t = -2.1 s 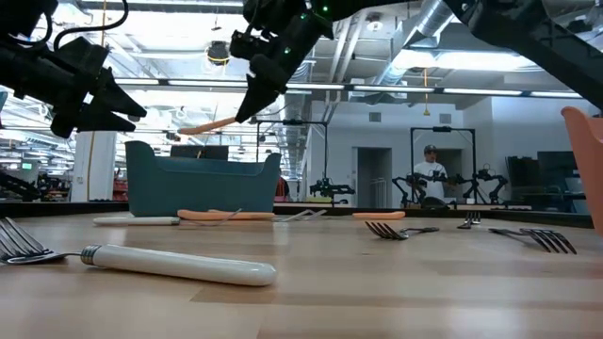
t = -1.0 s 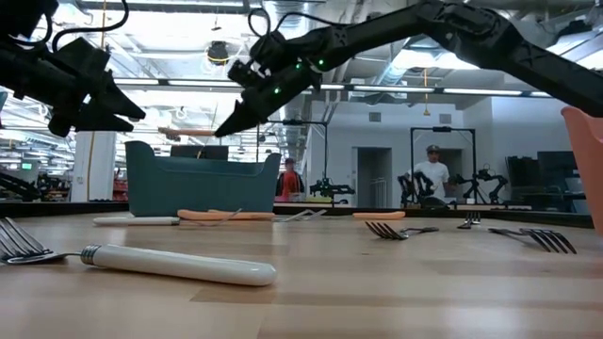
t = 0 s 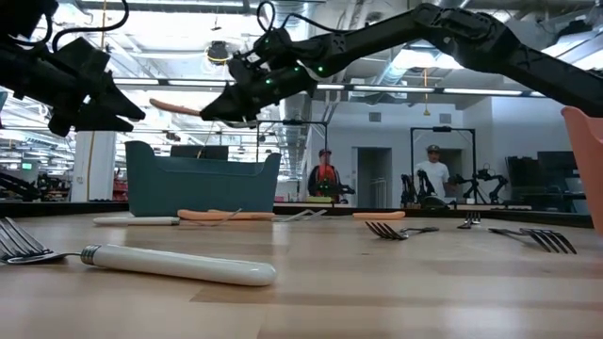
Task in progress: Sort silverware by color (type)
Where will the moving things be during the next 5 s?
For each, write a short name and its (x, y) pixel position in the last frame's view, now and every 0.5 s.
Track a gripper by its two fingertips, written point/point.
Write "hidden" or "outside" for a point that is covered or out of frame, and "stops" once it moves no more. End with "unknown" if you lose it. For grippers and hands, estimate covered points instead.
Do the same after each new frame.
orange-handled fork: (203, 114) (213, 96) (304, 98) (369, 81) (345, 74) (264, 86) (209, 96) (209, 114) (212, 138) (212, 152) (212, 159)
right gripper: (203, 119)/(200, 114) (220, 102)/(218, 96) (316, 98)/(313, 94) (380, 79)/(376, 76) (349, 80)/(347, 75) (268, 94)/(266, 89) (210, 103)/(209, 98) (209, 119)/(208, 115) (212, 143)/(211, 139) stops

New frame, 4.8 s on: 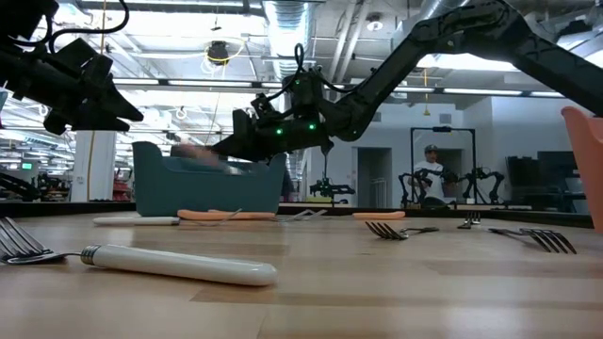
right gripper: (211, 151)/(209, 147) (214, 139)/(214, 135) (250, 61)/(249, 56) outside outside (438, 111)/(432, 105) (459, 151)/(448, 143) (484, 166)/(469, 158) (492, 178)/(475, 172) (491, 190)/(472, 186) (488, 202)/(468, 200)

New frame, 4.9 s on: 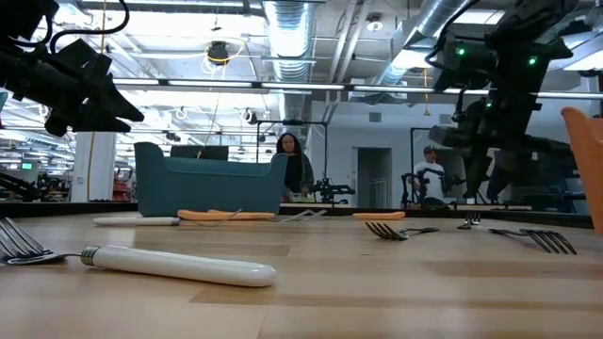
metal fork: (469, 222) (469, 222) (469, 222) (469, 223) (469, 223) (459, 220) (446, 216) (407, 192) (367, 152) (334, 109) (315, 90)
right gripper: (490, 200)/(469, 198) (482, 210)/(464, 208) (481, 221)/(462, 219) (476, 223)/(463, 222) (471, 225)/(465, 224) (458, 221)/(453, 220) (443, 216)/(438, 214) (406, 192)/(401, 190) (366, 152)/(361, 149) (331, 109)/(327, 106) (311, 90)/(307, 86)

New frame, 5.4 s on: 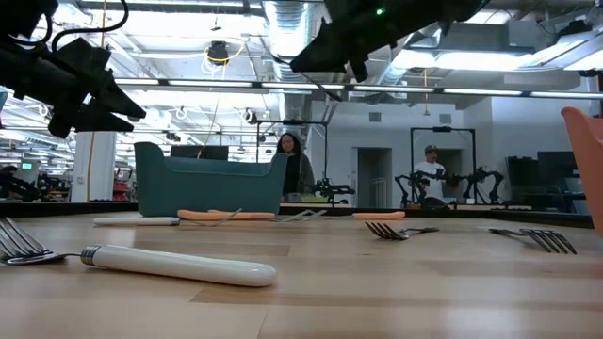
metal fork: (298, 72) (303, 48) (330, 29) (400, 8) (495, 5) (574, 18) hidden hidden hidden hidden hidden
right gripper: (294, 71)/(289, 65) (295, 49)/(290, 40) (311, 32)/(305, 24) outside outside outside outside outside outside outside outside

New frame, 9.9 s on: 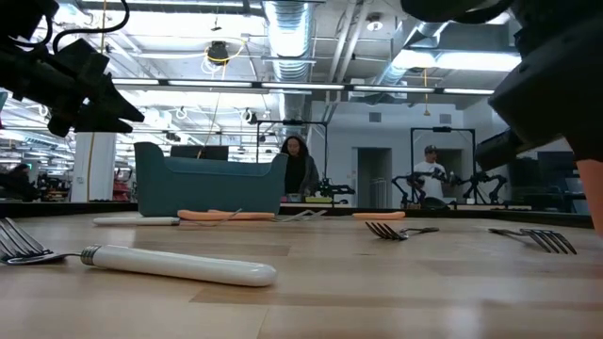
metal fork: (401, 232) (401, 232) (401, 232) (401, 232) (401, 232) (401, 232) (401, 232) (395, 232) (374, 227) (362, 224) (362, 224)
metal fork: (534, 236) (534, 236) (534, 236) (534, 236) (534, 236) (534, 236) (534, 236) (473, 232) (412, 227) (392, 225) (392, 225)
metal fork: hidden hidden hidden hidden hidden hidden hidden (499, 250) (472, 246) (454, 244) (454, 244)
orange plastic bin: (588, 162) (588, 162) (588, 162) (588, 162) (589, 162) (594, 151) hidden (595, 149) stops
right gripper: outside outside outside outside outside outside outside (438, 240)/(432, 237) (359, 214)/(354, 212) (334, 165)/(329, 163) (381, 112)/(376, 109)

